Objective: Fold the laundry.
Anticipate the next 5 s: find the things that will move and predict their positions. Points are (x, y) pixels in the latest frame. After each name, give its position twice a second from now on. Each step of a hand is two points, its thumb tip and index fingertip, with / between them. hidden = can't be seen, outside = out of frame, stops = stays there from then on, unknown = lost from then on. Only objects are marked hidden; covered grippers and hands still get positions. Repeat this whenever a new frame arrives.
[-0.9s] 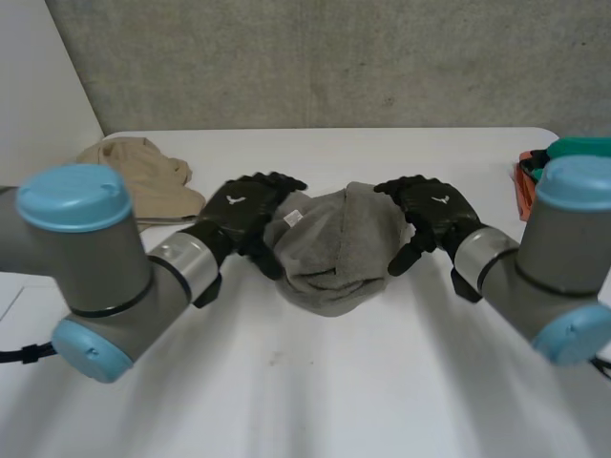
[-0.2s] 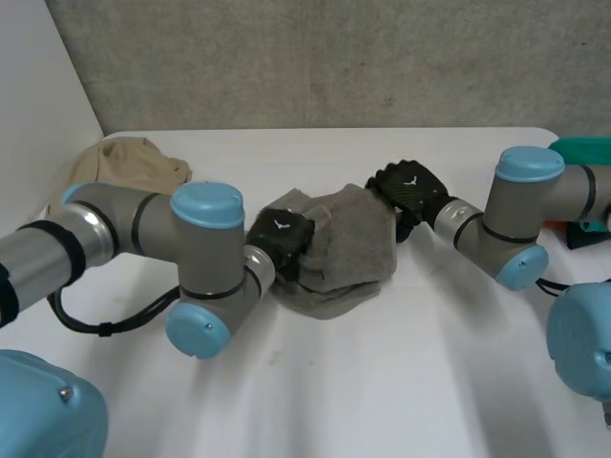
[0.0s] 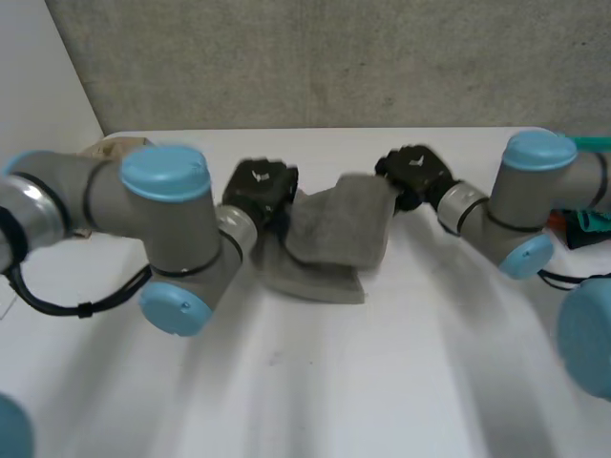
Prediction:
gray towel: (327, 239) (325, 220) (330, 278) (330, 274) (334, 266) (363, 295) (362, 298) (361, 302) (323, 128) (317, 240) (317, 240)
left black-gloved robot hand: (282, 232)/(293, 196) (216, 186)/(226, 164) (195, 243)/(210, 180) (202, 318)/(224, 263) (207, 256)/(222, 234) (200, 282)/(219, 247) (198, 268)/(212, 244) (197, 253)/(205, 240) (154, 67)/(167, 55) (187, 292)/(203, 265) (166, 304)/(186, 254)
right black-gloved robot hand: (398, 207)/(379, 177) (380, 207)/(355, 179) (430, 256)/(379, 177) (454, 303)/(417, 252) (460, 258)/(439, 240) (486, 288)/(461, 277) (494, 282)/(468, 272) (502, 277)/(475, 267) (512, 85)/(502, 64) (468, 281)/(450, 264) (476, 280)/(465, 270)

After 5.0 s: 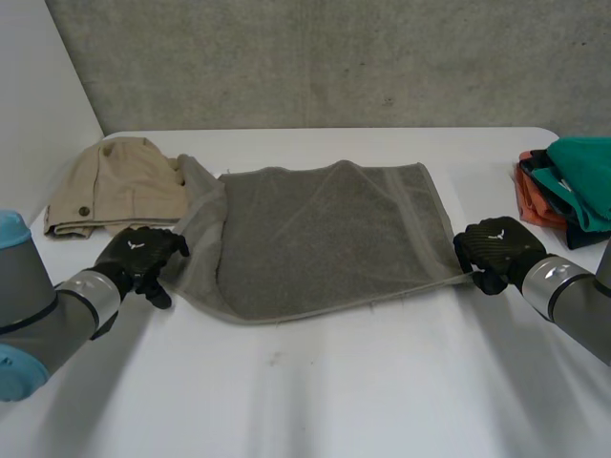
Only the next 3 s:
gray towel: (317, 240) (317, 241) (320, 250) (324, 279) (311, 165) (305, 215) (304, 237)
left black-gloved robot hand: (166, 304)/(186, 254) (185, 293)/(202, 249) (181, 274)/(195, 252) (133, 338)/(158, 312) (140, 217)/(157, 196) (158, 276)/(172, 245) (138, 308)/(158, 264)
right black-gloved robot hand: (476, 280)/(465, 270) (477, 283)/(465, 273) (487, 281)/(475, 273) (533, 330)/(509, 319) (515, 183)/(499, 167) (490, 245)/(479, 234) (488, 272)/(477, 263)

